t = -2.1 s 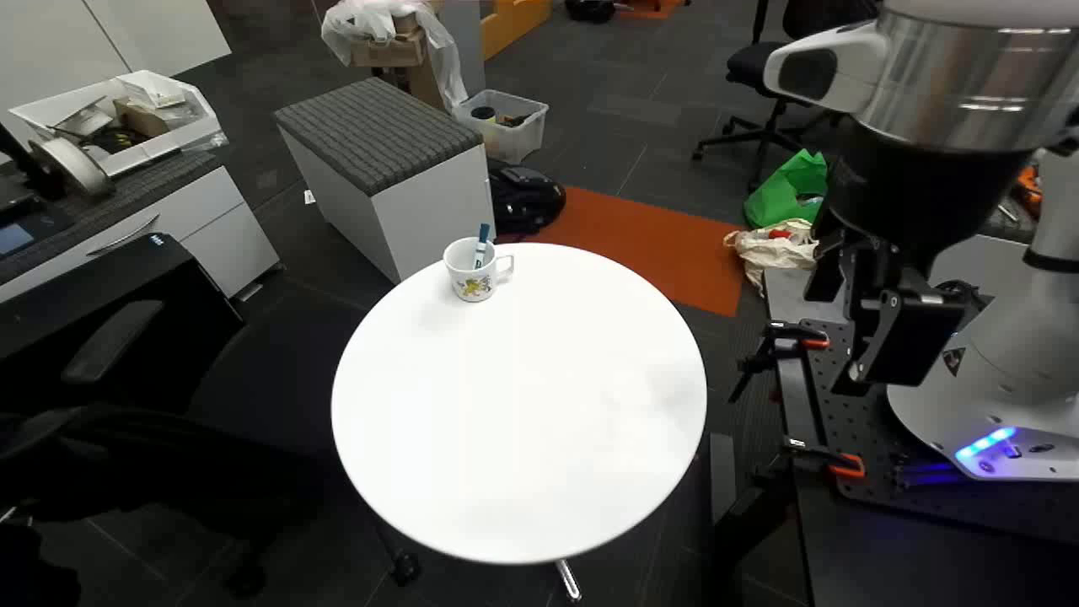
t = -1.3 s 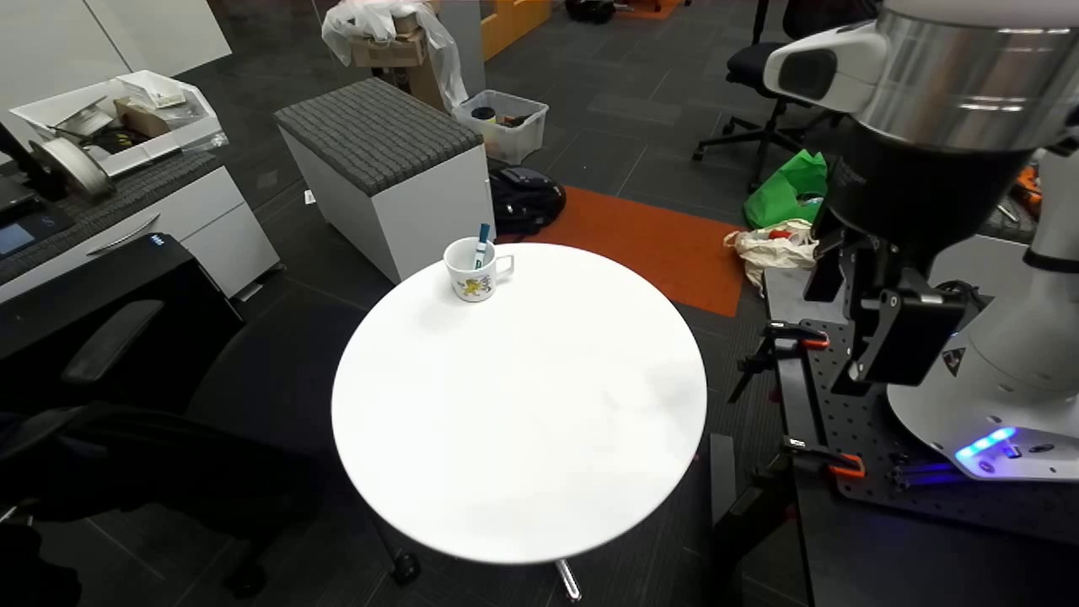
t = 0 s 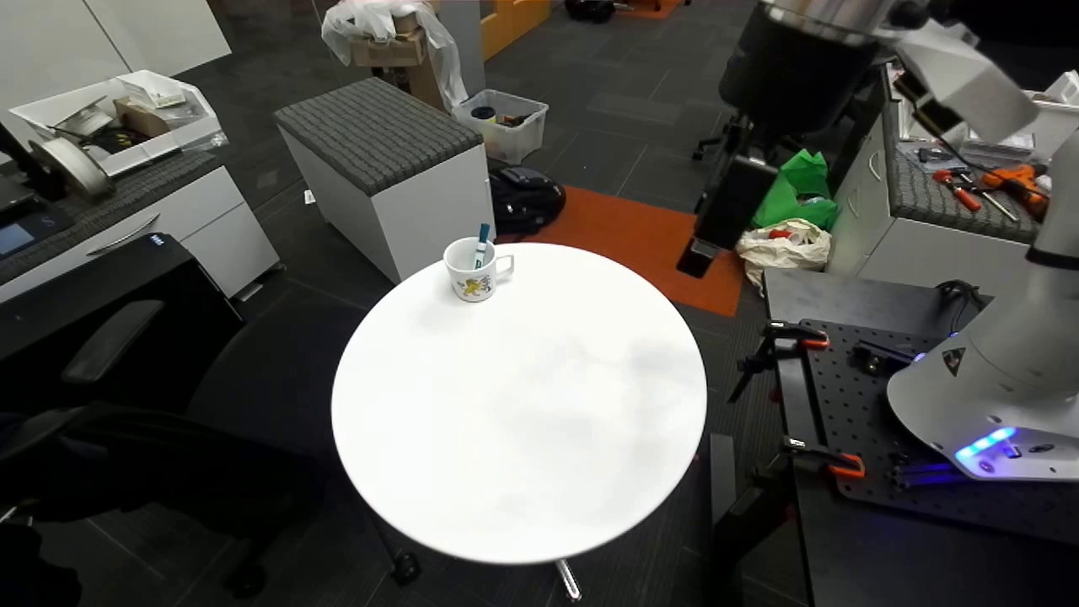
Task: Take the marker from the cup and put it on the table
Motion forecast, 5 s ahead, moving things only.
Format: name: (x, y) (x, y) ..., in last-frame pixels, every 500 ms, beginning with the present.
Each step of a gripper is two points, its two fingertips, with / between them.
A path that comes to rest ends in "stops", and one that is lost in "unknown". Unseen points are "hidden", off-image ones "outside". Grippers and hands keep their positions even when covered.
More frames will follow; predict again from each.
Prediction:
gripper: (701, 217)/(689, 270) (632, 172)/(589, 199) (602, 149)/(541, 160) (596, 126)/(530, 126) (595, 132)/(531, 133) (570, 164)/(511, 169) (557, 172)/(499, 175) (554, 188)/(499, 189) (554, 195)/(501, 195) (554, 194)/(501, 193) (537, 198)/(487, 194)

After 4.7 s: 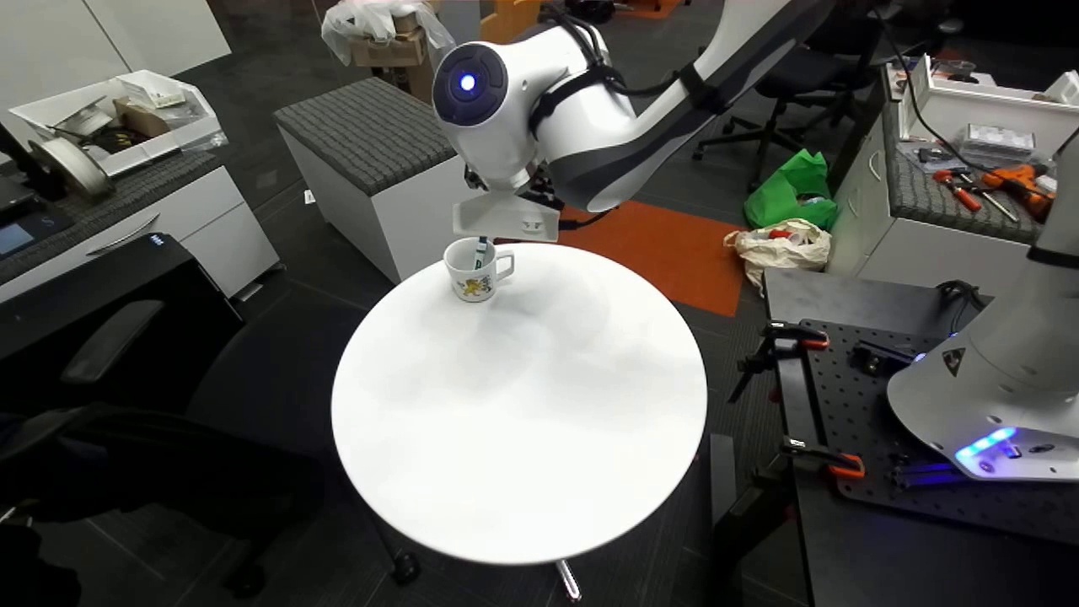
gripper: (548, 194)/(496, 191) (529, 204)/(479, 200) (523, 212)/(476, 207) (518, 218)/(473, 212) (510, 221)/(466, 215) (506, 224)/(462, 219) (503, 228)/(460, 225) (500, 233)/(463, 231) (489, 233)/(474, 232) (484, 232)/(475, 232) (477, 231)/(468, 231)

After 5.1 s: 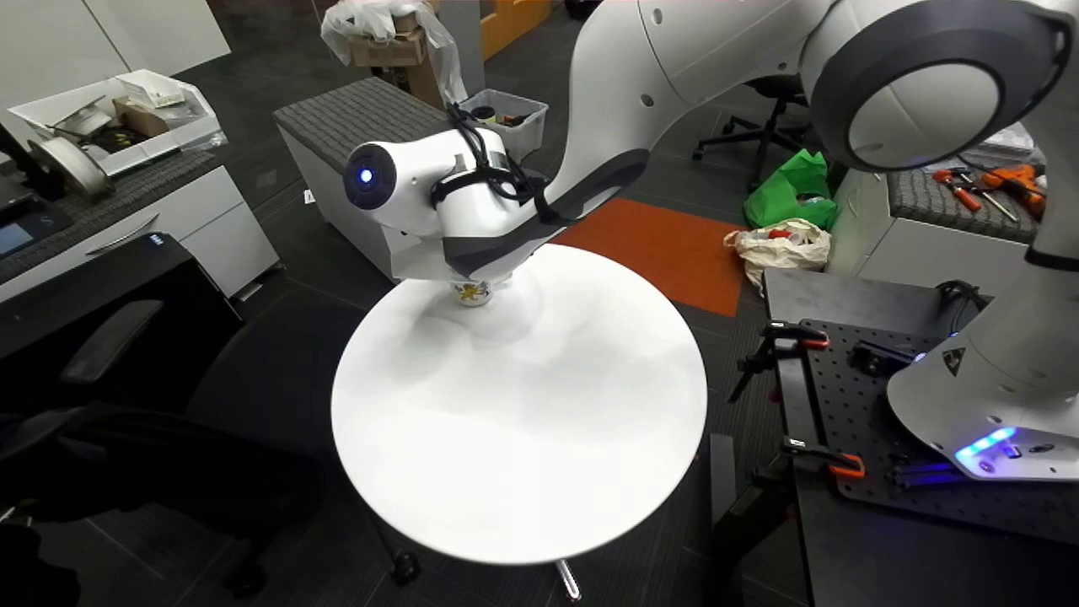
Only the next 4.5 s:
teal and white marker: hidden hidden (467, 245) (465, 225) (465, 254) (470, 283) (486, 306) (505, 324) (516, 339) hidden
gripper: (476, 230)/(466, 230) (470, 220)/(460, 220) (476, 201)/(465, 200) (475, 181)/(464, 180) (457, 208)/(445, 208) (452, 241)/(441, 245) (461, 273)/(451, 280) (477, 299)/(469, 308) (494, 298)/(480, 318) (500, 275)/(468, 318)

